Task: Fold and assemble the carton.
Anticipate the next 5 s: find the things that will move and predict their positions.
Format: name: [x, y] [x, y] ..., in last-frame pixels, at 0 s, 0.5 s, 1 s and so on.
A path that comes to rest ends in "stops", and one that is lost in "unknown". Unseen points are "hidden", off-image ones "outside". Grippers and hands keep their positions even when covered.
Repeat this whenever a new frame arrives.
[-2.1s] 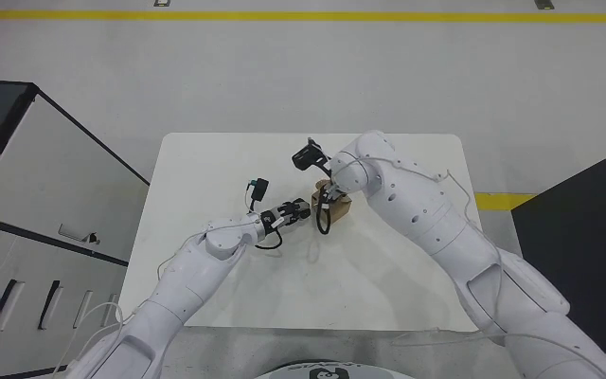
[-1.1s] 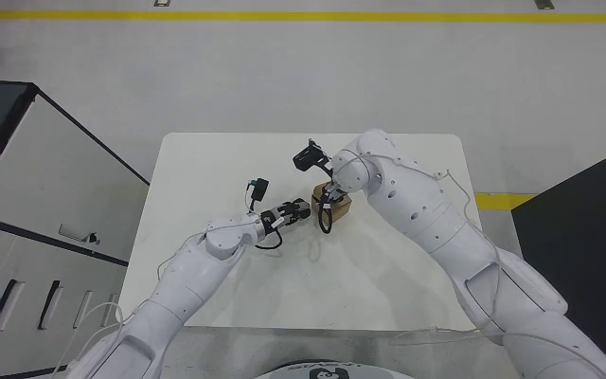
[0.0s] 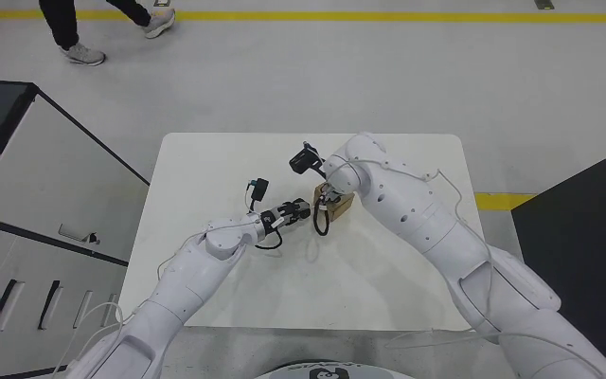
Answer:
robot's right gripper: [329, 195] [330, 194] [331, 190] [331, 191] [331, 192] [331, 193] [333, 188] [332, 184] [331, 187] [329, 186] [330, 182]

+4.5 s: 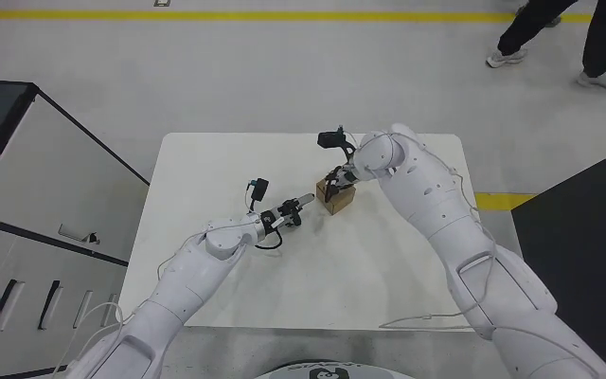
robot's left gripper: [303, 208] [303, 208] [303, 208] [303, 208] [303, 208] [303, 208] [306, 195] [305, 197] [308, 202] [314, 205] [321, 198]
robot's right gripper: [329, 186] [330, 182] [331, 186] [337, 173] [347, 168] [395, 165] stops

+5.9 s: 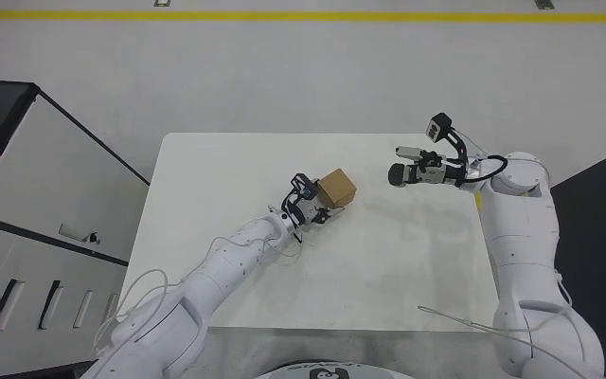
brown cardboard carton: [337, 189] [336, 187] [335, 186] [337, 192] [333, 194] [319, 187] [308, 168] [301, 144] [290, 146] [278, 148] [274, 149]
robot's left gripper: [328, 197] [326, 192] [325, 190] [326, 200] [318, 196] [297, 189] [286, 170] [277, 145] [262, 146] [256, 149] [247, 153]

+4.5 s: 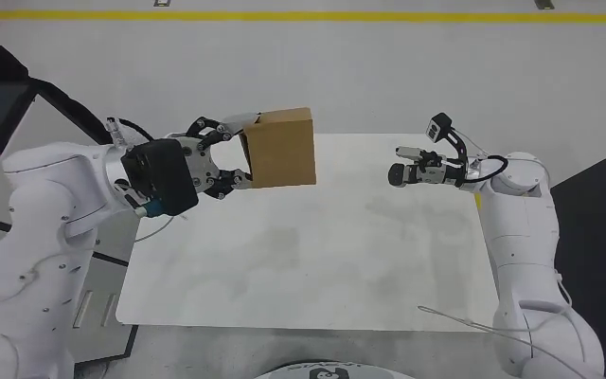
brown cardboard carton: [278, 148] [274, 149] [284, 151] [296, 149] [285, 126] [278, 121] [270, 160] [241, 182] [226, 177] [257, 165] [262, 146]
robot's left gripper: [256, 149] [247, 153] [262, 159] [268, 146] [264, 149] [246, 132] [235, 178] [208, 195] [200, 192] [238, 170] [241, 160]

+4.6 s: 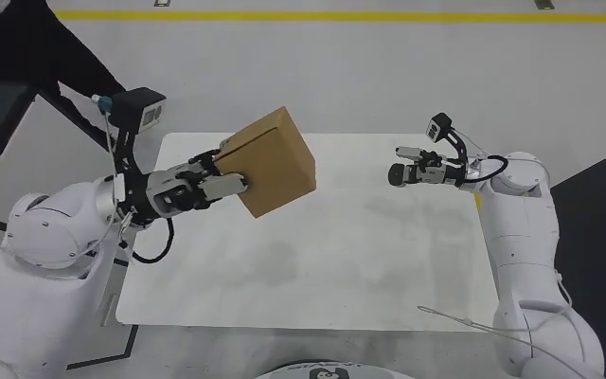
brown cardboard carton: [266, 162] [260, 142] [243, 116] [229, 134] [228, 129] [218, 111] [237, 128] [249, 142] [257, 152] [267, 155] [278, 157]
robot's left gripper: [241, 167] [235, 149] [223, 133] [203, 148] [220, 157] [202, 138] [222, 156] [220, 155] [229, 166] [252, 181] [252, 169]

